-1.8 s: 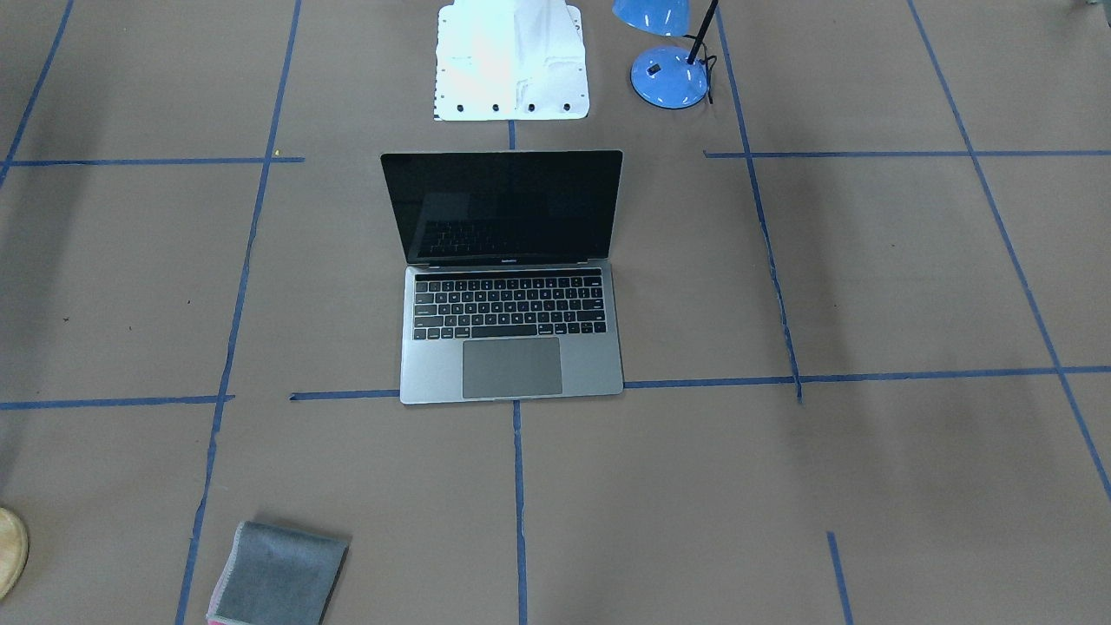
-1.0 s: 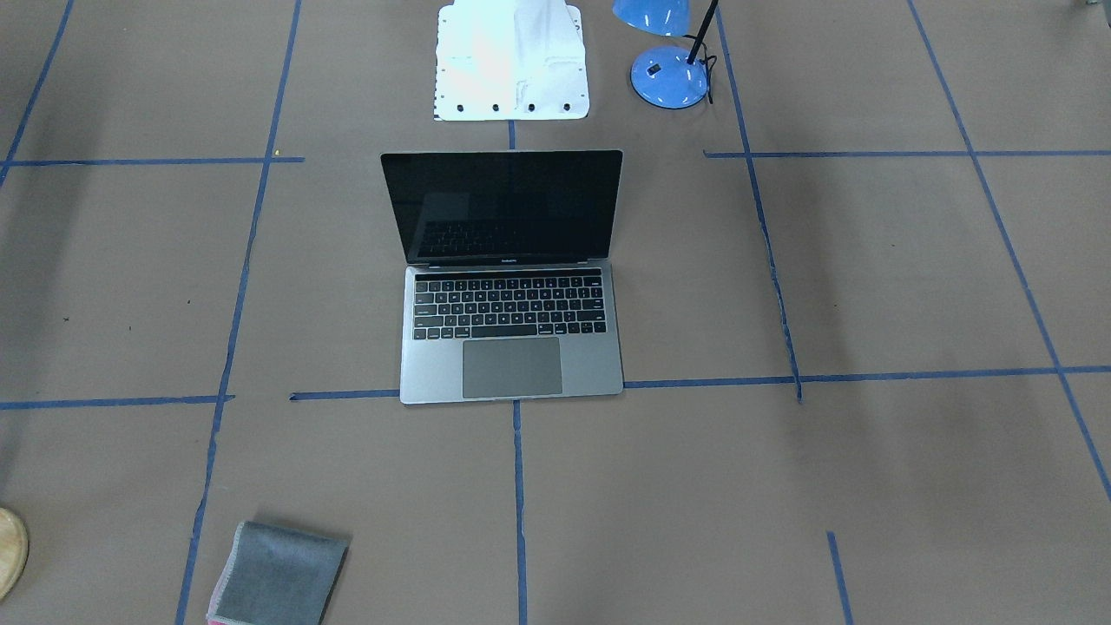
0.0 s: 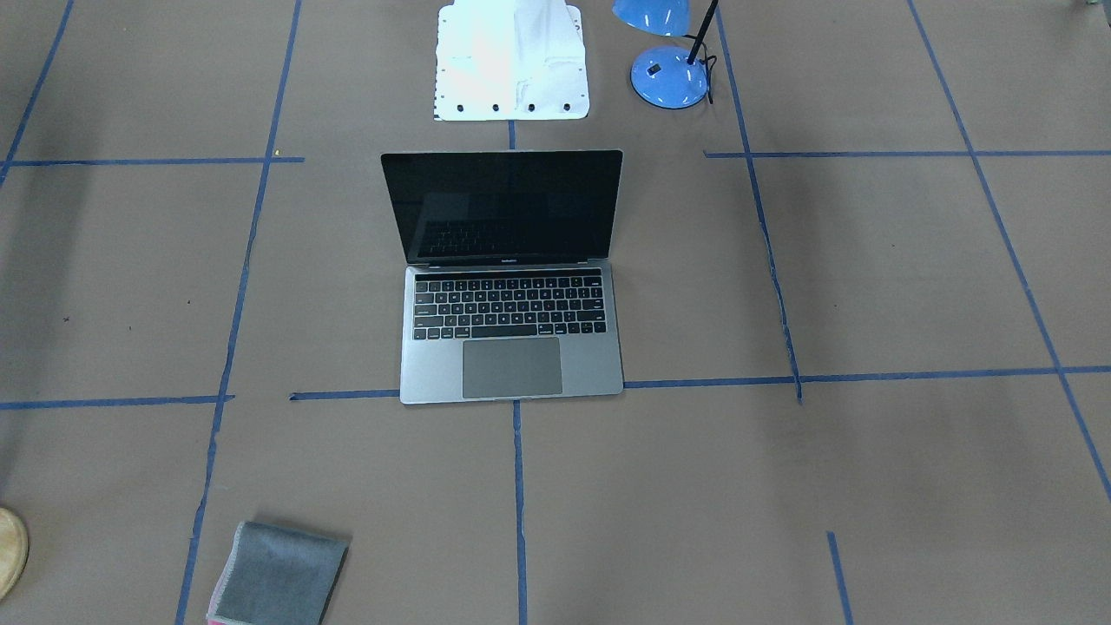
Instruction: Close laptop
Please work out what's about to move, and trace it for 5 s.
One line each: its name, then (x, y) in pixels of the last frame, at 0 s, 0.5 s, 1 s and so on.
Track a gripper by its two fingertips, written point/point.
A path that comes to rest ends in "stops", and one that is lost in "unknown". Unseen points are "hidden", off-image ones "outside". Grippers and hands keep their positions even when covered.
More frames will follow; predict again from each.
robot's left gripper: outside outside/(1100, 197) (979, 141)/(924, 138) (761, 59)/(708, 54) (613, 45)/(608, 44) (557, 42)/(556, 42) (540, 65)/(540, 65) (536, 100)/(536, 100) (541, 128)/(540, 128) (552, 152)/(551, 152) (563, 186)/(562, 186)
robot's right gripper: outside outside outside (55, 143)/(10, 152) (215, 106)/(214, 106) (314, 75)/(313, 75) (404, 91)/(404, 91) (429, 119)/(429, 119) (436, 139)/(436, 139) (430, 163)/(430, 163) (424, 192)/(424, 192)

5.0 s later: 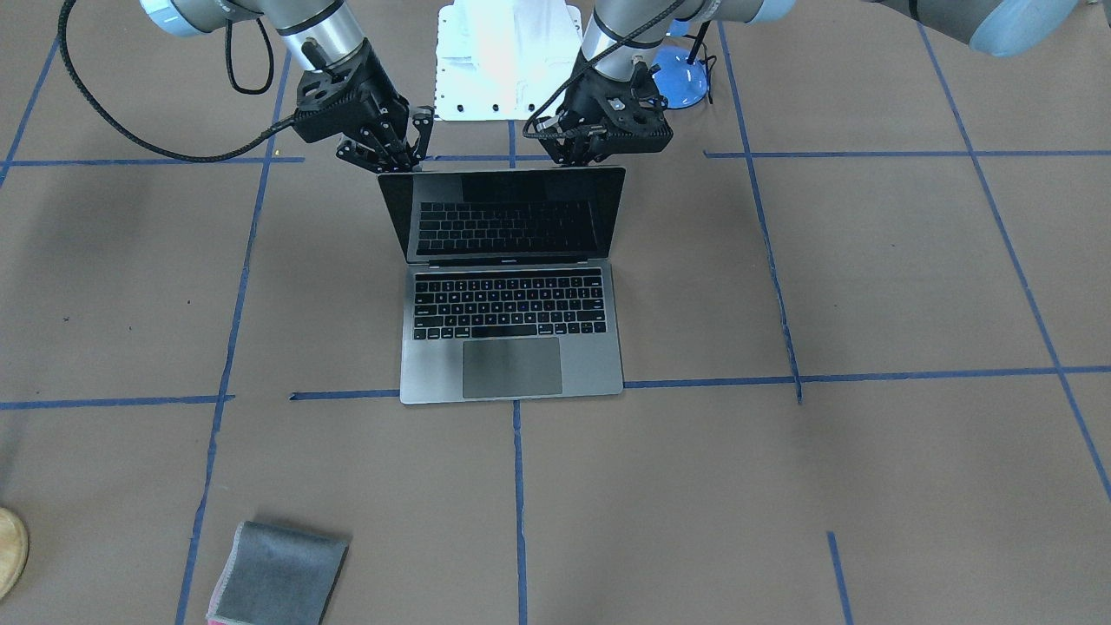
silver laptop: (509, 283) (510, 317) (511, 324) stops
robot's left gripper: (563, 186)/(562, 186) (567, 228)/(567, 228) (573, 289)/(573, 289) (578, 330)/(577, 330) (582, 356)/(582, 356) (591, 366)/(591, 366) (681, 354)/(651, 359) (904, 349)/(842, 353) outside/(1075, 304) outside outside
robot's right gripper: (425, 191)/(425, 191) (430, 250)/(430, 250) (433, 290)/(433, 290) (434, 313)/(434, 313) (417, 322)/(417, 322) (403, 319)/(403, 319) (338, 309)/(323, 311) (206, 284)/(133, 294) (25, 269)/outside outside outside

